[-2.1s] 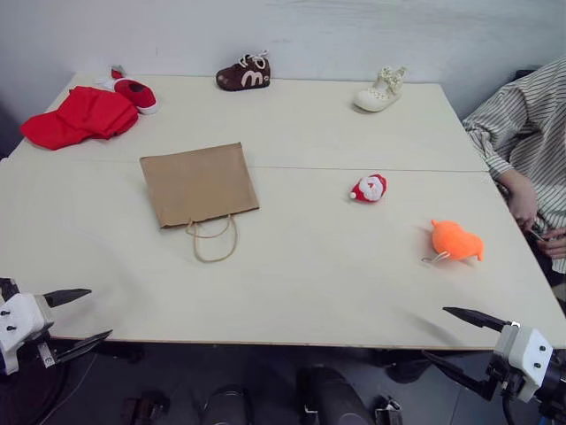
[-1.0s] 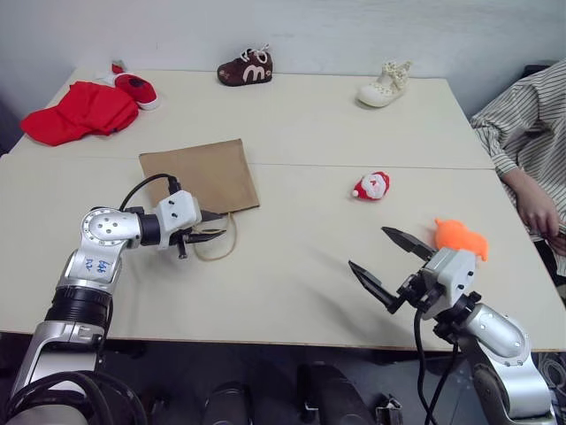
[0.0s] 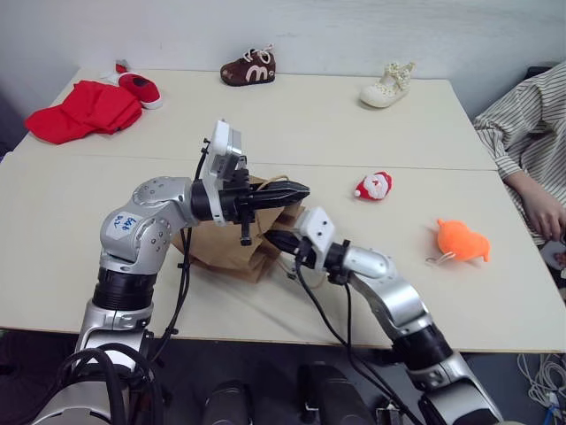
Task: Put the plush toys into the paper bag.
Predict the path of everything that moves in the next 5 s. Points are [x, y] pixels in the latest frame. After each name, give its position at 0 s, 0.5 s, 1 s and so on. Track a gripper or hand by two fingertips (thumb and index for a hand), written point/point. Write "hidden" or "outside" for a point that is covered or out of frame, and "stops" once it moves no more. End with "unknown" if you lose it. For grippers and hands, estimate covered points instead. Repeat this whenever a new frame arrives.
orange plush toy: [460, 240] [460, 240] [460, 240] [461, 240] [464, 240] [455, 234] [387, 224] [278, 224] [250, 230] [253, 232] [248, 235]
left gripper: [310, 189]/[309, 192] [259, 118]/[259, 123] [265, 126]/[265, 130] [280, 141]/[280, 145] [286, 149]/[286, 153] [285, 156]/[285, 160] [278, 156]/[278, 160] [278, 151]/[279, 154] [286, 157]/[286, 160] [274, 148]/[274, 151] [273, 149]/[273, 153]
right gripper: [265, 233]/[264, 236] [261, 247]/[260, 250] [274, 250]/[271, 258] [341, 245]/[327, 260] [438, 238]/[410, 259] [471, 232]/[449, 252] [402, 225]/[396, 237] [290, 221]/[288, 232] [252, 226]/[250, 237] [354, 214]/[335, 244] [423, 200]/[393, 230]
human hand on the left: [564, 221]/[559, 239] [564, 218]/[562, 236] [564, 219]/[562, 237] [564, 219]/[562, 237] [564, 218]/[561, 236] [564, 219]/[562, 238] outside outside outside outside [564, 189]/[563, 212]
human hand on the right: [561, 259]/[560, 272] [556, 250]/[550, 256] [556, 249]/[549, 254] outside outside outside outside outside [552, 251]/[555, 259] [553, 256]/[557, 262] [549, 251]/[554, 258]

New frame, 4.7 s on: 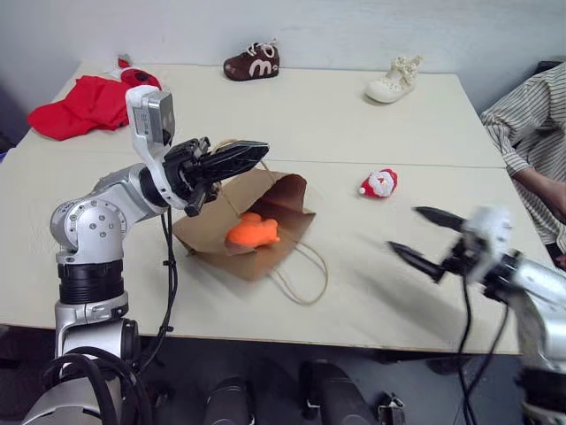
brown paper bag: [242, 223] [230, 228] [228, 230] [228, 230] [229, 228] [230, 227] [230, 227] [236, 223] [254, 217] [262, 215] [261, 215]
orange plush toy: [253, 232] [245, 237] [244, 239] [243, 238] [244, 237] [245, 237] [245, 236] [243, 233] [261, 226] [272, 222] [272, 222]
Santa plush toy: [371, 185] [371, 185] [361, 182] [340, 187] [303, 199] [266, 212] [257, 213] [257, 210] [269, 206] [277, 205] [276, 205]
left gripper: [269, 144]/[269, 148] [276, 152]/[276, 156] [276, 154]/[276, 158] [277, 154]/[277, 158] [279, 154]/[279, 158] [281, 154]/[281, 158] [281, 153]/[281, 158] [279, 151]/[279, 155] [260, 142]/[260, 147] [233, 148]/[239, 164] [203, 170]/[213, 199]
right gripper: [413, 209]/[386, 243] [430, 195]/[397, 222] [381, 178]/[364, 197] [346, 178]/[336, 193] [314, 191]/[303, 215] [283, 204]/[269, 236] [297, 227]/[284, 251] [295, 243]/[288, 252] [305, 208]/[304, 211] [330, 179]/[332, 185] [352, 196]/[353, 205]
human hand on the right: [556, 259]/[560, 266] [544, 246]/[550, 253] [541, 244]/[548, 252] [539, 242]/[546, 251] [541, 244]/[548, 253] [543, 246]/[550, 255] [543, 247]/[550, 255] [546, 250]/[553, 258] [549, 250]/[555, 259] outside outside

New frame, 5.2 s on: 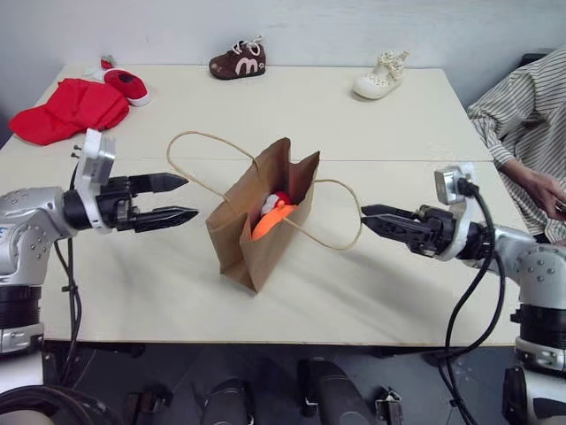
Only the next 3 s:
brown paper bag: [261, 215] [264, 215] [262, 215] [263, 214] [265, 211] [272, 225] [272, 253]
orange plush toy: [272, 222] [275, 220] [272, 221] [271, 219] [263, 209] hidden hidden
left gripper: [188, 181]/[199, 212] [185, 210]/[195, 240] [203, 231]/[216, 268] [225, 220]/[250, 251] [231, 222]/[256, 234] [239, 229]/[246, 232] [233, 247]/[237, 252]
right gripper: [361, 209]/[361, 220] [364, 171]/[365, 176] [356, 236]/[351, 248] [279, 258]/[279, 262] [273, 263]/[274, 267] [341, 274]/[341, 277] [409, 272]/[409, 275]
human hand on the left: [564, 197]/[564, 219] [564, 202]/[562, 225] [564, 197]/[563, 223] [564, 197]/[562, 223] [564, 203]/[560, 226] [558, 217]/[550, 233] [546, 215]/[533, 225]
human hand on the right: outside outside [546, 251]/[552, 258] outside outside [554, 242]/[546, 252] [551, 238]/[542, 250]

